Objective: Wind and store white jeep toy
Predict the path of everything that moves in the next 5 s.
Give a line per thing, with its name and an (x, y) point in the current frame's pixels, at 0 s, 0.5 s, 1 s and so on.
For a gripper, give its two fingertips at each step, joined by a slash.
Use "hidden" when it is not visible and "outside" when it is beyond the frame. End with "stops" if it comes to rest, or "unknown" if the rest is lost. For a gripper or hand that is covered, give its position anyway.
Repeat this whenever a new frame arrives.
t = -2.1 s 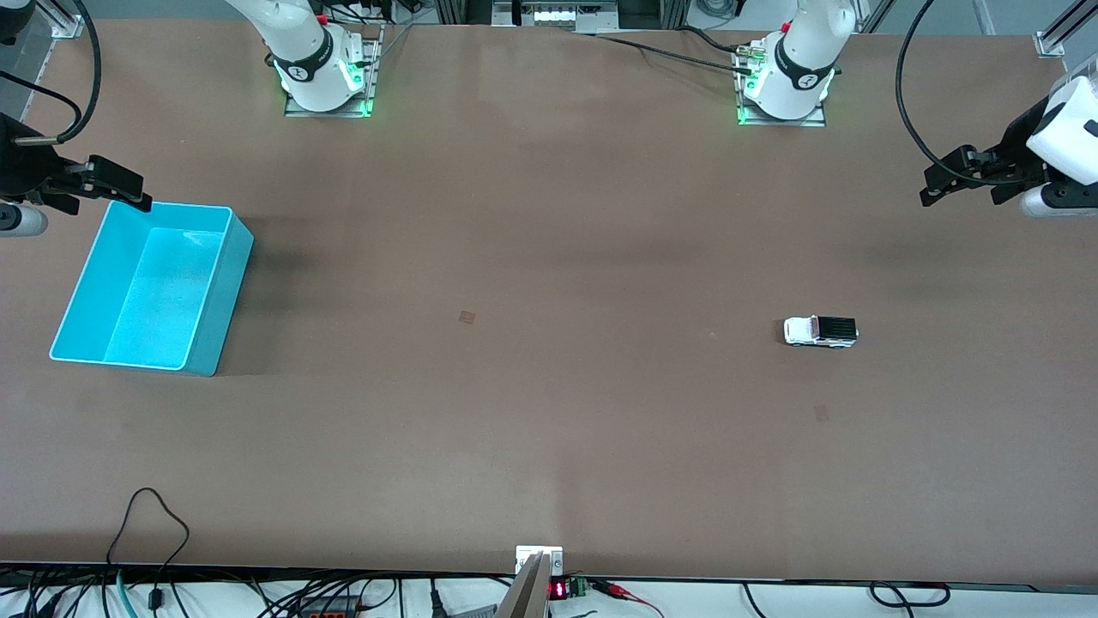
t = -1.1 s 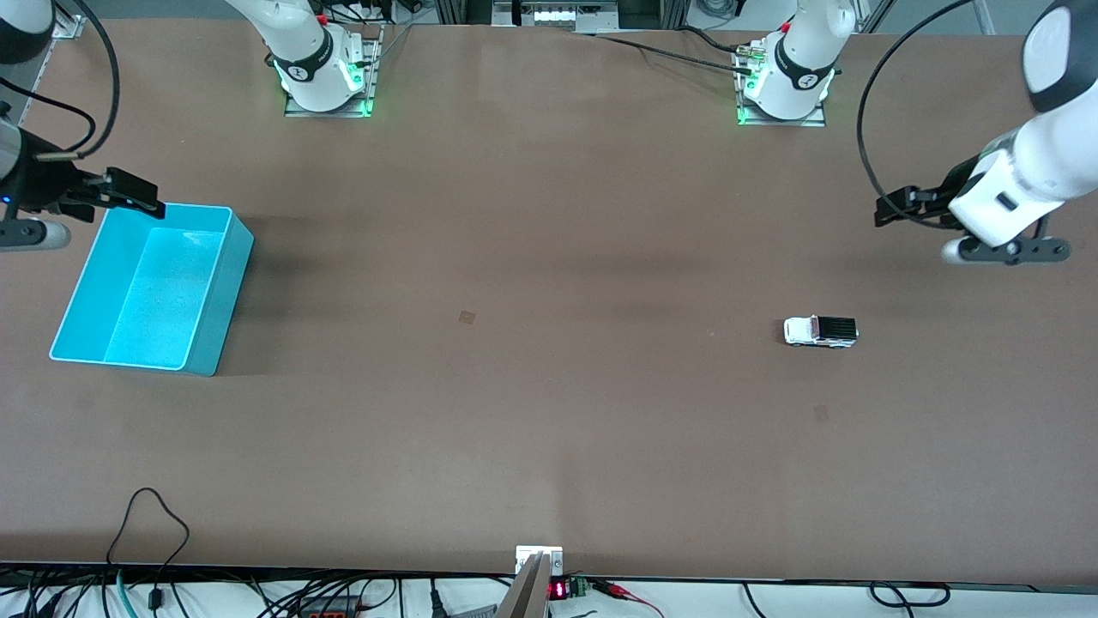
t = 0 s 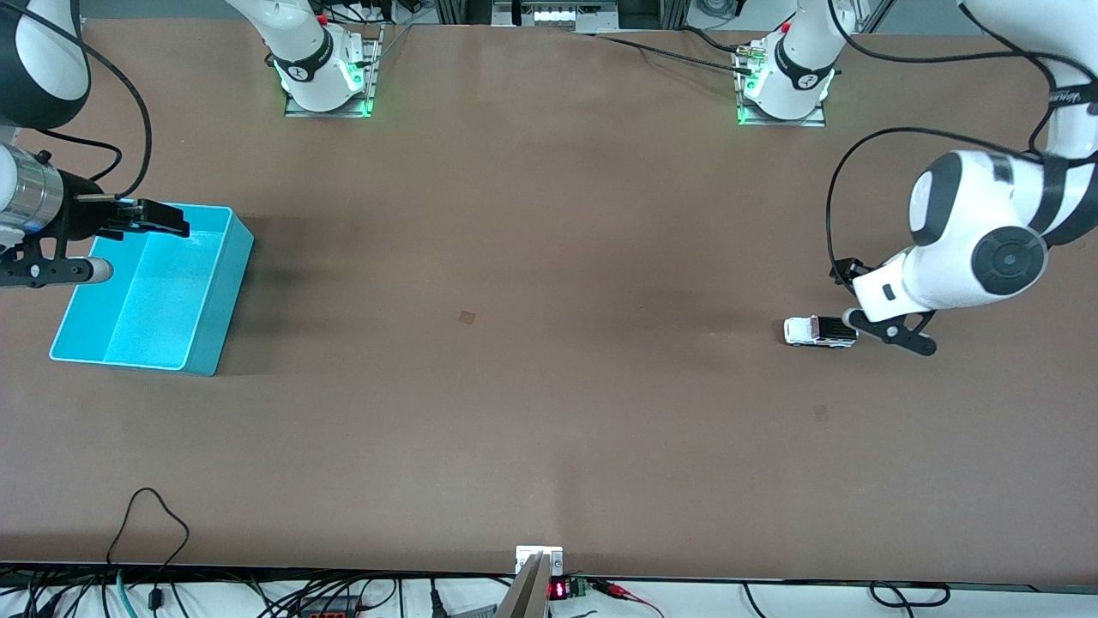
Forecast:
robot's left gripper: (839, 278)/(889, 298) (835, 285)/(871, 320) (835, 291)/(850, 335) (829, 298)/(836, 343) (832, 301)/(838, 345) (835, 305)/(839, 349) (831, 302)/(836, 345) (827, 303)/(831, 346) (825, 303)/(829, 345) (824, 309)/(828, 342) (825, 315)/(827, 338)

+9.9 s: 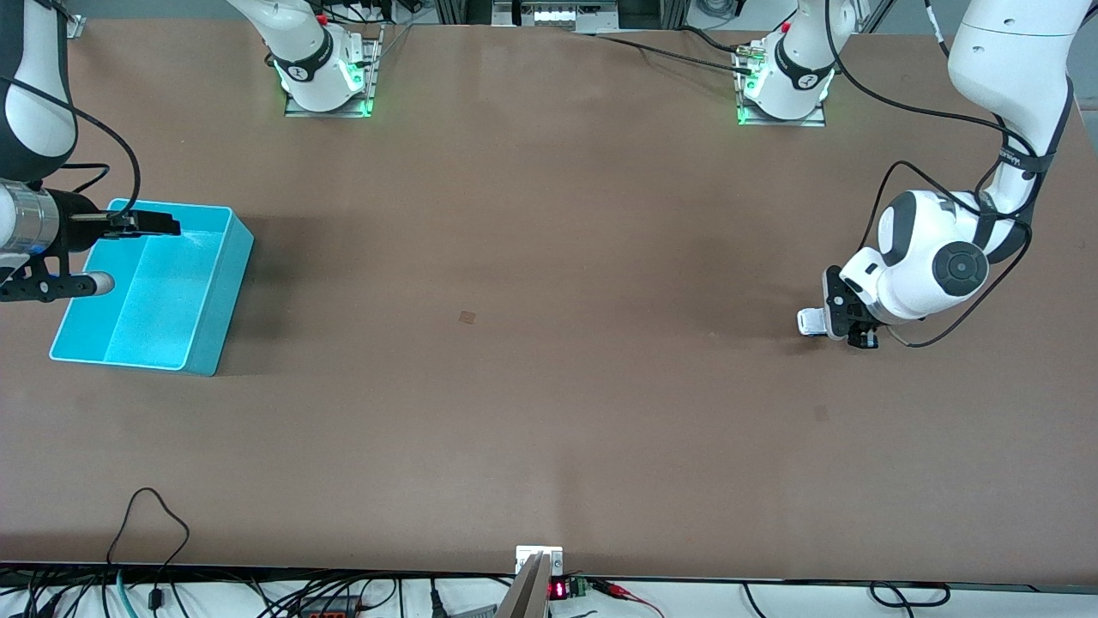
white jeep toy: (834, 323) (849, 321) (866, 319) (885, 317) (897, 316) (903, 316) (912, 317) (901, 316) (857, 314) (813, 311) (709, 304)
robot's left gripper: (839, 309)/(842, 332) (855, 308)/(859, 331) (868, 307)/(873, 330) (888, 305)/(893, 328) (904, 305)/(906, 328) (909, 305)/(911, 328) (920, 306)/(922, 329) (925, 306)/(927, 330) (926, 296)/(924, 343) (923, 295)/(922, 343) (894, 298)/(892, 346)

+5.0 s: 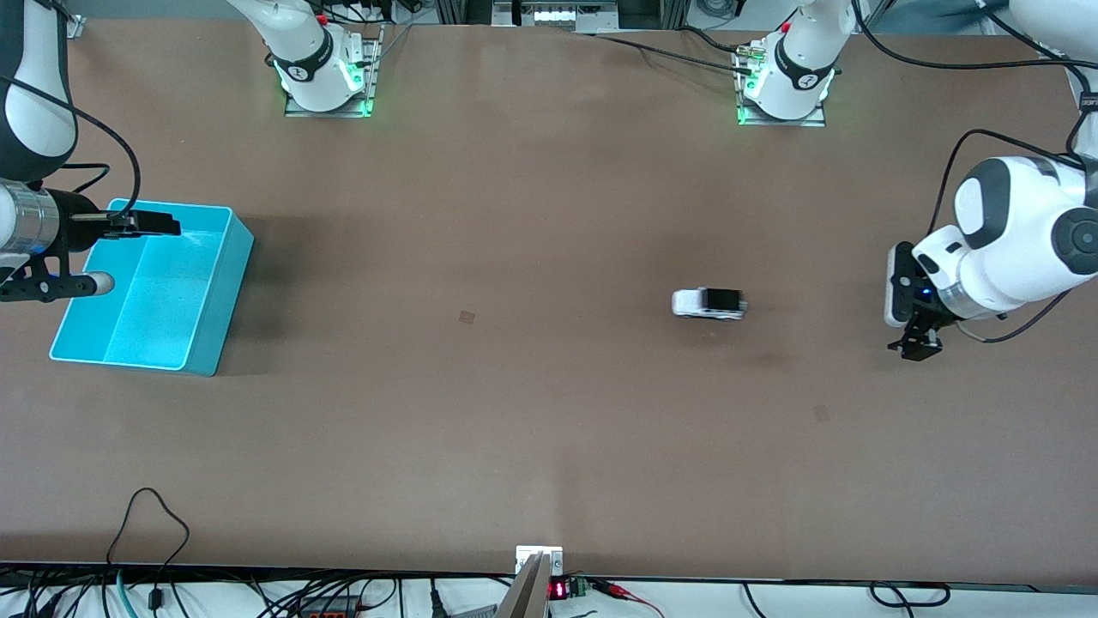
white jeep toy: (709, 304) (585, 295) (463, 287) (357, 279) (300, 275) (273, 273) stops
robot's left gripper: (894, 298)/(892, 346) (866, 298)/(872, 347) (843, 300)/(868, 345) (848, 316)/(888, 354) (860, 326)/(911, 349) (898, 336)/(957, 342) (908, 320)/(971, 320) (927, 285)/(993, 283) (929, 263)/(994, 262) (935, 257)/(1001, 256) (936, 242)/(1002, 240)
robot's right gripper: (121, 232)/(176, 228) (121, 232)/(176, 228) (121, 232)/(176, 228) (121, 232)/(176, 228) (122, 233)/(177, 229) (122, 233)/(177, 229) (134, 239)/(186, 226) (167, 256)/(213, 235) (204, 274)/(238, 236) (231, 295)/(251, 251) (253, 294)/(269, 252)

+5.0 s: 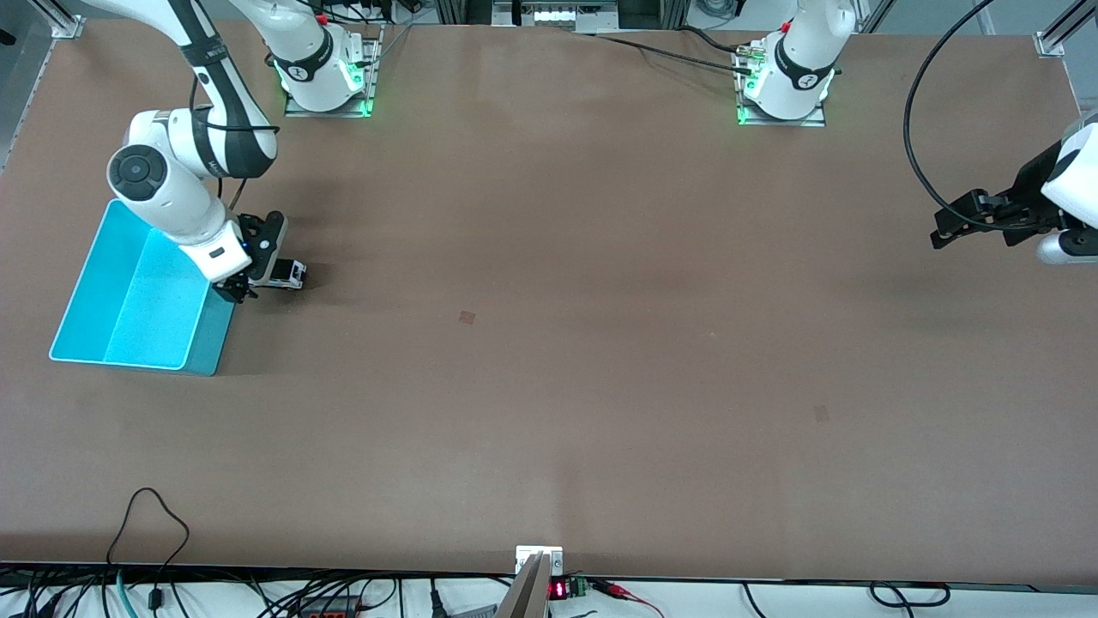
white jeep toy: (273, 273) (273, 273) (273, 273) (268, 275) (264, 276) (259, 278) (199, 259) (177, 247) (174, 257) (181, 261) (189, 259)
robot's left gripper: (936, 242)/(1002, 240) (936, 236)/(1002, 234) (938, 236)/(1004, 234) (937, 236)/(1004, 234) (937, 236)/(1004, 234) (942, 236)/(1008, 233) (942, 236)/(1008, 233) (930, 233)/(996, 232) (917, 231)/(984, 231) stops
robot's right gripper: (253, 294)/(269, 252) (270, 286)/(283, 245) (278, 292)/(291, 252) (285, 288)/(293, 264) (281, 296)/(293, 273) (256, 298)/(279, 279) (190, 283)/(222, 273) (162, 263)/(193, 262) (158, 275)/(187, 277) (169, 276)/(196, 278) (177, 273)/(204, 275)

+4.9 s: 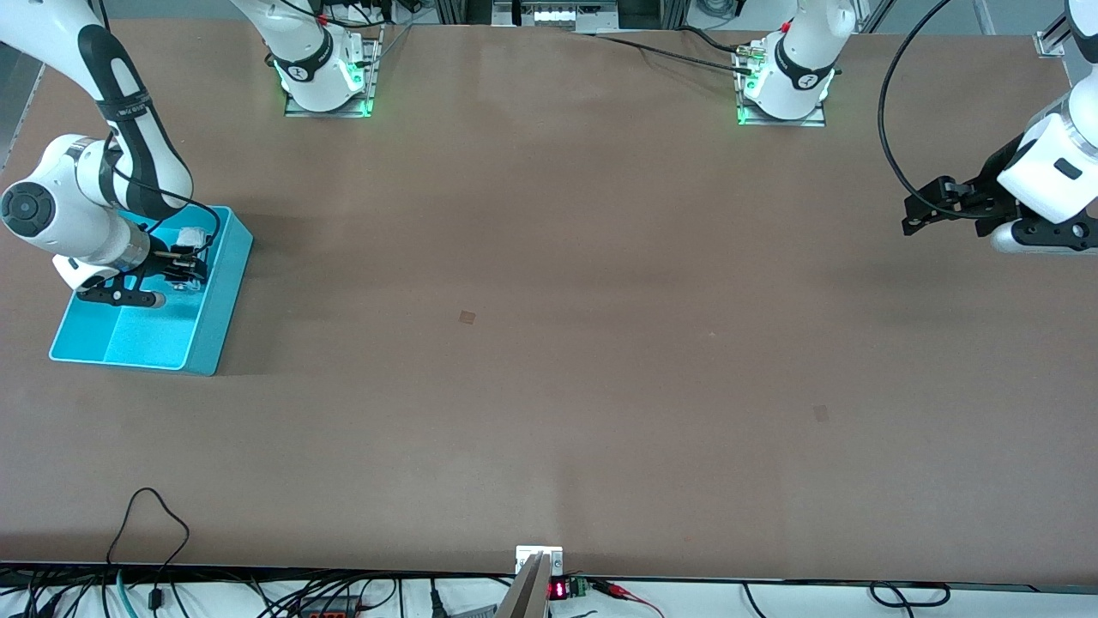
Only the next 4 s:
robot's left gripper: (908, 229)/(974, 230) (927, 230)/(993, 229) (941, 221)/(1008, 218) (936, 218)/(1003, 216) (937, 217)/(1004, 215) (939, 216)/(1006, 214) (936, 208)/(1003, 208) stops
robot's right gripper: (177, 273)/(204, 276) (178, 273)/(204, 276) (179, 274)/(205, 276) (176, 273)/(207, 276) (152, 278)/(197, 281) (100, 271)/(157, 273) (50, 231)/(119, 231) (76, 228)/(147, 222) (71, 227)/(143, 221)

